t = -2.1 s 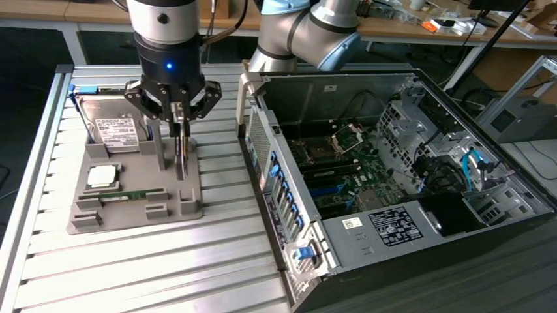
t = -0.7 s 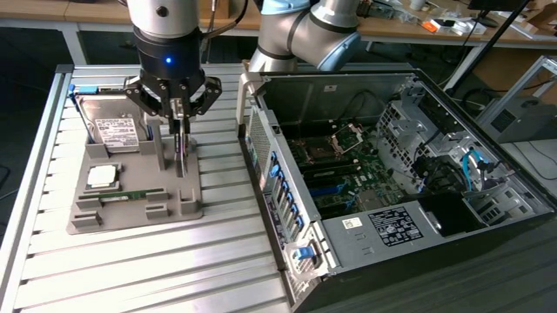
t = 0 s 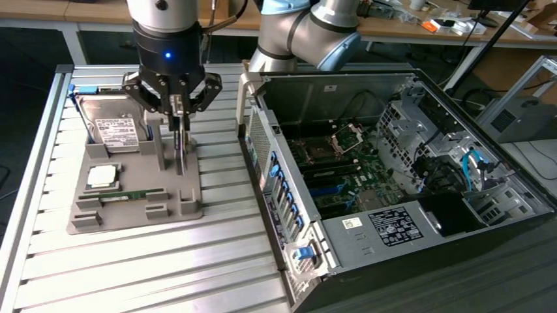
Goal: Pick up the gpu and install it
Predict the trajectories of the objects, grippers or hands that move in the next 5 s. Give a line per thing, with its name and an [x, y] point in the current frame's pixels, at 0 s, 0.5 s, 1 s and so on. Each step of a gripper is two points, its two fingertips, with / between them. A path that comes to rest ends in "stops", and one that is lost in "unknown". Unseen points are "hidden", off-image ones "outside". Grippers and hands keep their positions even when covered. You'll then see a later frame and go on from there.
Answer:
graphics card: [180, 136] [180, 134] [179, 130] [179, 121] [178, 113] [178, 104] [177, 102] [177, 99] [177, 97] [176, 94] [176, 91]
gripper: [184, 127]/[173, 127] [184, 124]/[173, 124] [184, 122]/[173, 122] [183, 112]/[172, 112] [182, 98]/[170, 98] [182, 94]/[170, 94] [182, 92]/[170, 92] [182, 90]/[169, 90] [182, 87]/[169, 87] [181, 84]/[169, 84] [181, 81]/[169, 81]

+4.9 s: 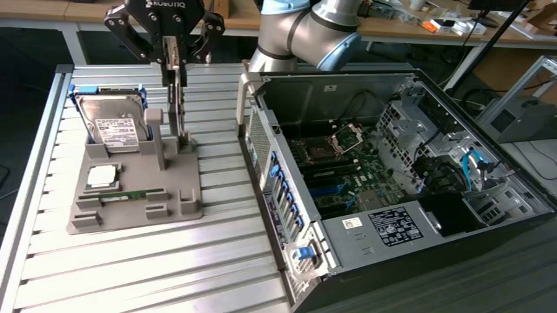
graphics card: [176, 91] [176, 89] [176, 86] [175, 82] [175, 79] [174, 76] [174, 72] [173, 69] stops
gripper: [181, 82]/[169, 82] [181, 79]/[168, 79] [181, 76]/[168, 76] [181, 74]/[168, 74] [181, 71]/[168, 71] [180, 68]/[167, 68] [180, 65]/[167, 64] [180, 61]/[167, 61] stops

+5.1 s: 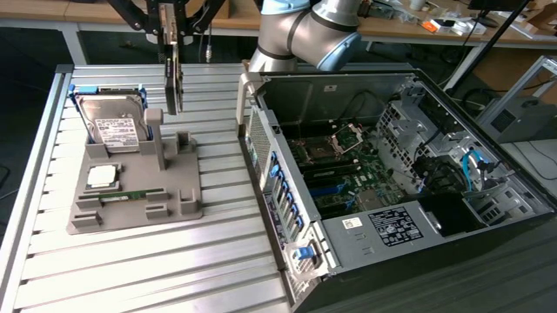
graphics card: [173, 65] [176, 67] [179, 68] [182, 70] [185, 71] [188, 72] [190, 73] [193, 74] [195, 74] [197, 75] [199, 76]
gripper: [180, 58]/[166, 57] [181, 59]/[167, 59] [186, 61]/[172, 61] [189, 63]/[175, 63] [192, 64]/[179, 64] [194, 65]/[181, 65] [197, 66]/[183, 65] [199, 66]/[185, 66] [201, 67]/[187, 67] stops

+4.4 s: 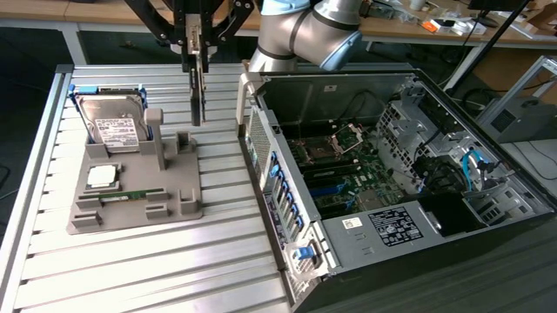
graphics card: [197, 75] [199, 75] [201, 76] [203, 77] [206, 77] [208, 77] [210, 78] [212, 78] [214, 78] [217, 79] [219, 79]
gripper: [202, 67]/[189, 67] [204, 68]/[191, 68] [206, 68]/[193, 68] [209, 69]/[195, 68] [211, 69]/[197, 69] [213, 69]/[199, 69] [215, 70]/[201, 69] [216, 70]/[203, 70] [218, 70]/[205, 70] [220, 70]/[207, 70] [223, 70]/[210, 70]

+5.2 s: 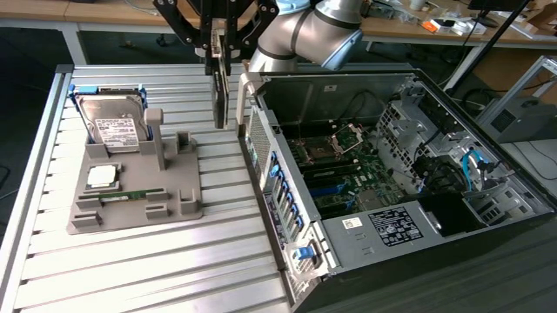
graphics card: [220, 79] [223, 79] [225, 79] [228, 79] [230, 79] [232, 80] [235, 80] [237, 80] [240, 80] stops
gripper: [224, 70]/[211, 70] [227, 71]/[214, 70] [229, 71]/[216, 70] [232, 71]/[219, 71] [233, 71]/[220, 71] [235, 71]/[223, 71] [237, 71]/[225, 71] [240, 71]/[227, 71] [242, 71]/[229, 71] stops

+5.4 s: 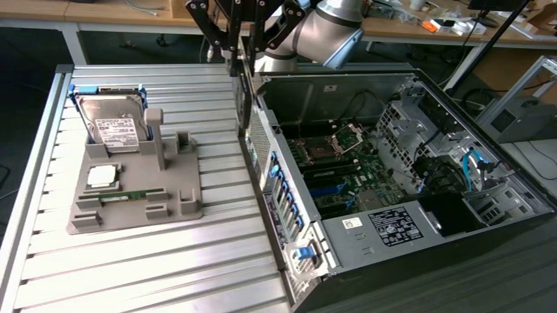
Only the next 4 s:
graphics card: [245, 80] [247, 81] [248, 81] [250, 81] [252, 81] [255, 81] [258, 81] [260, 81] [262, 81]
gripper: [247, 72]/[235, 72] [249, 72]/[236, 72] [251, 72]/[238, 72] [253, 72]/[240, 72] [255, 72]/[243, 72] [257, 72]/[245, 72] [259, 73]/[247, 72] stops

